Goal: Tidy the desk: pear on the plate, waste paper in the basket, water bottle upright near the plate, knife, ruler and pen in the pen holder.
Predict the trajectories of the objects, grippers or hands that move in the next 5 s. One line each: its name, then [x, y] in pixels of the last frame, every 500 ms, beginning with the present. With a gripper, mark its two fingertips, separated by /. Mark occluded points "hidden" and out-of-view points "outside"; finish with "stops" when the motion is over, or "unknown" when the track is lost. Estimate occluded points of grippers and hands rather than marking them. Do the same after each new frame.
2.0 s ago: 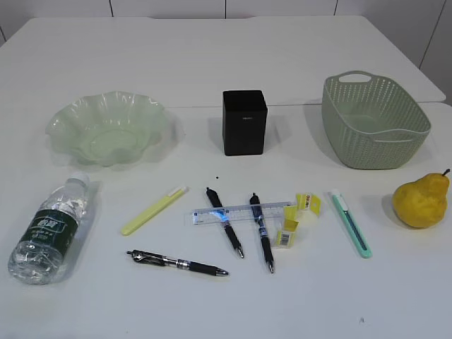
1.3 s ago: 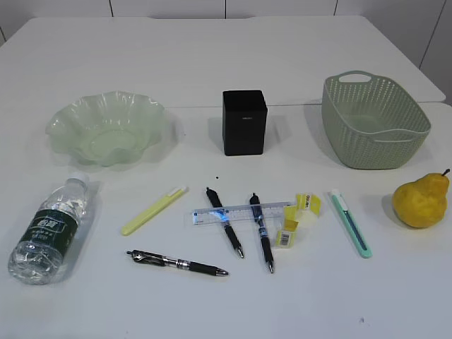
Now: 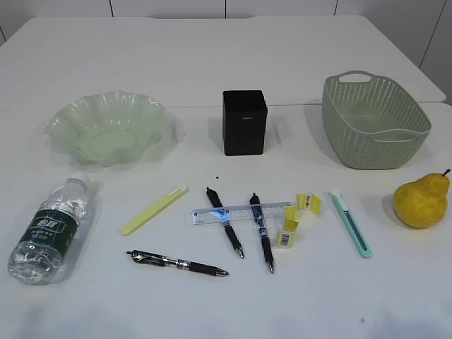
yellow pear: [421, 201] [421, 201] [421, 201] [421, 201] [421, 201] [421, 201] [421, 201] [421, 201] [418, 197] [408, 179] [399, 161]
robot's right gripper: outside outside [439, 159]/outside outside [427, 164]/outside [416, 183]/outside [411, 185]/[449, 193] [416, 184]/[442, 190] [420, 185]/[440, 189] [421, 176]/[440, 180] [416, 143]/[435, 147]

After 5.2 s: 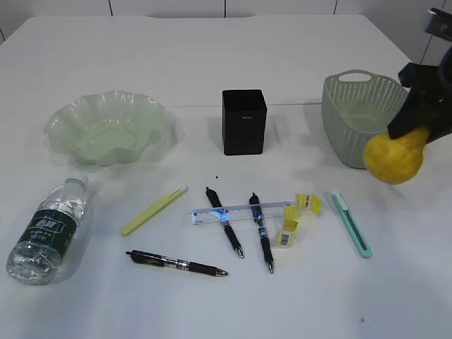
yellow pear: [395, 155] [260, 159] [241, 149] [237, 131] [237, 129] [237, 127] [234, 124] [229, 121] stops
robot's left gripper: outside outside [43, 130]/[70, 154] [120, 92]/[149, 142] [178, 108]/[205, 163] [198, 104]/[226, 158] [204, 102]/[235, 153] [207, 104]/[239, 152] [208, 109]/[241, 155] [213, 109]/[242, 149] [214, 109]/[241, 147]
robot's right gripper: [396, 134]/[415, 138] [266, 134]/[283, 139] [242, 126]/[260, 131] [239, 106]/[256, 112] [239, 105]/[256, 112] [239, 103]/[256, 109] [235, 100]/[252, 106] [230, 99]/[247, 106] stops

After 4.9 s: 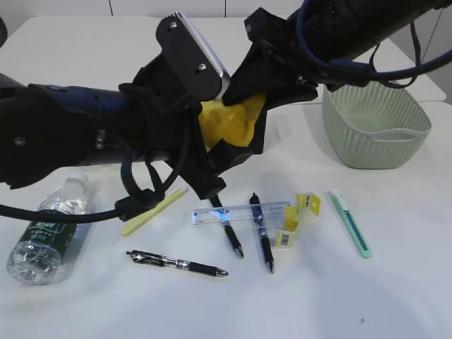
yellow pear: [229, 123] [225, 119] [225, 119] [225, 117] [197, 100] [156, 72] [107, 34] [56, 1] hidden hidden [71, 52]
robot's left gripper: [214, 109]/[241, 147] [213, 108]/[240, 146] [213, 108]/[240, 146] [213, 108]/[240, 146] [184, 96]/[212, 130] [149, 73]/[179, 102] [93, 36]/[129, 62] outside outside [34, 29]/[75, 31] [53, 54]/[88, 55]
robot's right gripper: [229, 101]/[246, 107] [221, 96]/[250, 108] [220, 93]/[251, 106] [220, 80]/[253, 93] [218, 75]/[255, 90] [234, 89]/[271, 98] [324, 123]/[365, 111] [350, 122]/[392, 106] stops

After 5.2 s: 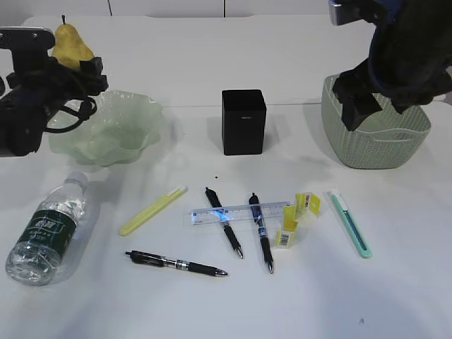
yellow pear: [71, 52] [85, 76] [92, 87] [98, 96] [102, 102] [106, 113] [111, 125] [113, 128] stops
robot's left gripper: [62, 60]/[95, 60] [80, 86]/[110, 86] [87, 99]/[116, 100] [94, 107]/[123, 109] [94, 110]/[124, 111] [94, 110]/[124, 111] [94, 108]/[127, 110] [92, 95]/[126, 98] [80, 69]/[116, 72] [49, 63]/[86, 64] outside/[23, 76]
robot's right gripper: [351, 124]/[393, 108] [348, 119]/[390, 103] [348, 119]/[390, 103] [348, 119]/[390, 104] [348, 119]/[390, 104] [348, 119]/[390, 104] [348, 119]/[390, 104] [348, 119]/[390, 104] [348, 119]/[390, 104] [349, 121]/[391, 105] [354, 136]/[397, 121]

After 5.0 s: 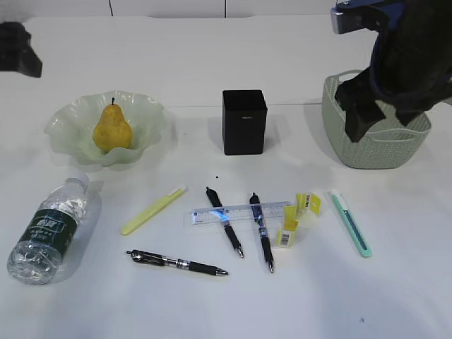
yellow and white waste paper: [297, 218] [297, 218] [297, 218] [297, 218] [297, 218] [297, 218] [300, 219] [303, 217] [302, 202] [301, 186] [315, 162]
clear plastic ruler: [239, 213] [239, 213] [239, 213] [239, 213] [239, 213] [239, 213] [239, 213] [239, 213] [235, 214] [232, 215] [230, 215]
robot's left gripper: outside/[29, 68] outside outside outside outside outside stops
robot's right gripper: [355, 135]/[398, 120] [352, 143]/[395, 129] [330, 140]/[376, 135] [287, 165]/[330, 177] [269, 182]/[309, 197] [270, 202]/[309, 216] [282, 209]/[303, 216] [291, 211]/[295, 212] [296, 211]/[296, 211] [285, 198]/[285, 198] [305, 137]/[305, 137]

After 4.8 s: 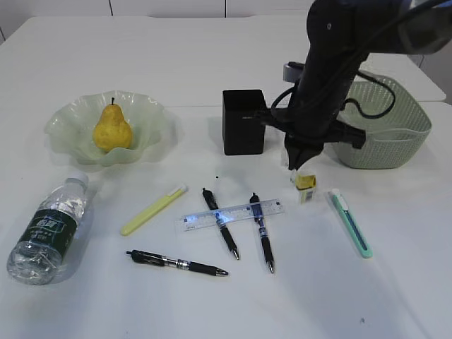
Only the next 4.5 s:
yellow and white waste paper: [301, 177] [337, 141] [373, 106] [389, 91] [380, 104] [370, 116] [364, 123] stops
robot's left gripper: outside outside outside outside outside outside outside outside/[6, 171] [6, 194]/[50, 194] [31, 178]/[75, 178]
robot's right gripper: [293, 169]/[293, 169] [340, 100]/[340, 100] [394, 76]/[394, 76] [380, 73]/[394, 75] [356, 83]/[388, 91] [348, 91]/[380, 96] [329, 115]/[363, 113] [361, 192]/[395, 183] [372, 192]/[406, 180] [370, 189]/[404, 178]

